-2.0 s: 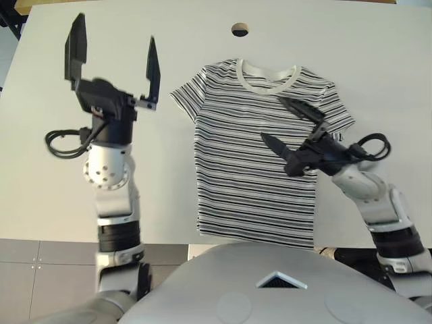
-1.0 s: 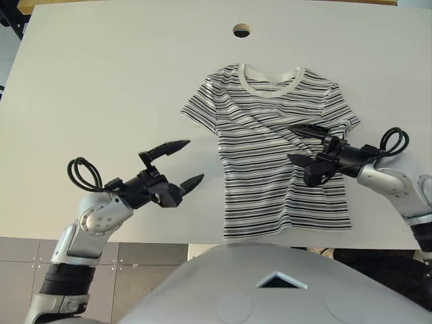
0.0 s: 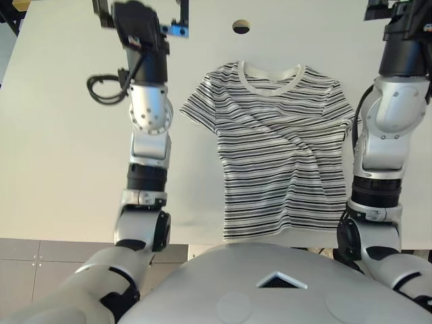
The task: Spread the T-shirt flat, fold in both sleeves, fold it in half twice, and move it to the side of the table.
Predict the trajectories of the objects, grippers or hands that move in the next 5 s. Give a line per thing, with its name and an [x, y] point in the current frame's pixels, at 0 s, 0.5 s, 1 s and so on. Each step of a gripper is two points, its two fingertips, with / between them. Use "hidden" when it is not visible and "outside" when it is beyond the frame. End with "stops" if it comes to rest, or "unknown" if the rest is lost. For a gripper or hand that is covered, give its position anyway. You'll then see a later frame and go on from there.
black and white striped T-shirt: [277, 145] [277, 145] [273, 142] [268, 139] [257, 134] [254, 136] [241, 151] stops
left gripper: outside [148, 0]/[216, 11] [190, 30]/[220, 53] [219, 49]/[223, 84] [196, 22]/[223, 72] [236, 187]/[232, 215] [192, 193]/[189, 221] [174, 159]/[190, 199] [126, 92]/[141, 123] [150, 82]/[151, 110] [154, 91]/[154, 107]
right gripper: outside outside outside [431, 0]/[344, 0] [430, 0]/[342, 0] [431, 0]/[344, 0] [406, 0]/[323, 1] [391, 1]/[321, 14] [351, 8]/[307, 48] [354, 10]/[309, 49] [357, 10]/[311, 49]

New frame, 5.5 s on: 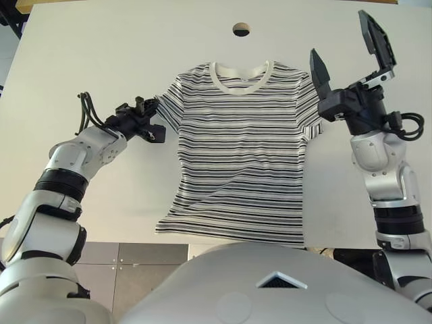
left gripper: [158, 101]/[157, 105] [174, 89]/[176, 100] [190, 77]/[195, 95] [207, 65]/[215, 90] [135, 29]/[172, 60] [99, 14]/[149, 46] [99, 10]/[152, 43] [99, 14]/[153, 46] [98, 16]/[151, 47] [112, 28]/[160, 58] [142, 124]/[160, 155]
right gripper: [360, 10]/[313, 48] [370, 22]/[331, 58] [380, 34]/[349, 68] [390, 45]/[367, 78] [347, 69]/[339, 101] [328, 85]/[327, 110] [325, 95]/[326, 107] [329, 90]/[329, 99] [309, 82]/[311, 93] [278, 87]/[276, 97] [328, 124]/[312, 151]

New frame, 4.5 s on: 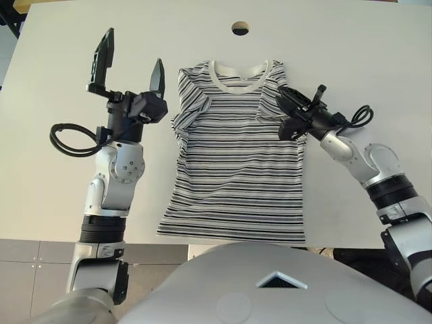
black and white striped T-shirt: [238, 155] [238, 155] [238, 155] [239, 155] [239, 155] [239, 149] [239, 133] [239, 117] [239, 111] [238, 121] [225, 134]
left gripper: [112, 28]/[160, 58] [142, 124]/[160, 155] [167, 199]/[164, 228] [182, 205]/[174, 229] [184, 216]/[180, 226] [184, 198]/[184, 203] [181, 148]/[185, 156] [177, 97]/[186, 108] [156, 63]/[172, 75] [108, 56]/[135, 63] [79, 51]/[113, 55]
right gripper: [278, 87]/[276, 97] [328, 124]/[312, 151] [306, 212]/[312, 235] [290, 217]/[299, 241] [288, 223]/[293, 232] [287, 205]/[289, 211] [293, 149]/[290, 158] [299, 92]/[290, 106] [295, 83]/[286, 98] [275, 143]/[274, 157] [219, 175]/[222, 189]

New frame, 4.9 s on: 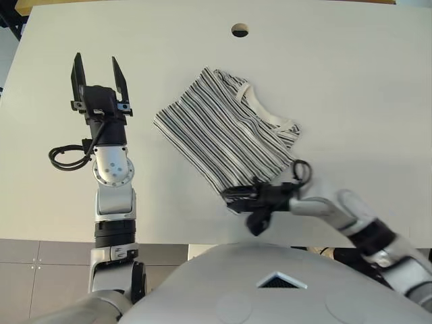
black and white striped T-shirt: [227, 135] [214, 128] [220, 123] [234, 133] [238, 136] [238, 136] [238, 136] [238, 136] [240, 145] [241, 131] [244, 115]
left gripper: [78, 52]/[113, 56] [80, 49]/[114, 53] [102, 48]/[134, 52] [119, 46]/[150, 60] [158, 125]/[167, 142] [186, 163]/[184, 182] [201, 177]/[195, 191] [203, 182]/[198, 189] [201, 189]/[198, 193] [198, 139]/[197, 144] [188, 89]/[196, 97]
right gripper: [221, 193]/[226, 205] [211, 101]/[207, 127] [233, 83]/[230, 103] [265, 102]/[258, 119] [301, 150]/[297, 165] [283, 162]/[288, 183] [266, 163]/[275, 185] [264, 171]/[271, 183] [271, 180]/[277, 188] [276, 131]/[279, 140] [283, 74]/[277, 86]

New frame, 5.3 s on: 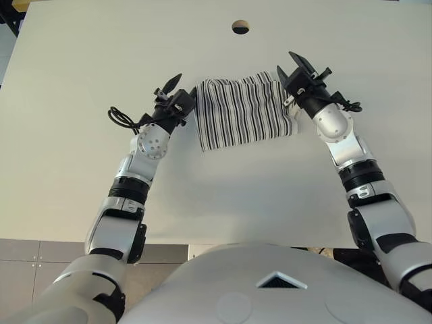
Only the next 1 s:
black and white striped T-shirt: [246, 112] [306, 98] [366, 84]
left gripper: [182, 74]/[196, 86] [146, 68]/[169, 76] [111, 61]/[141, 66]
right gripper: [289, 51]/[277, 65] [327, 65]/[321, 76] [365, 80]/[364, 87]

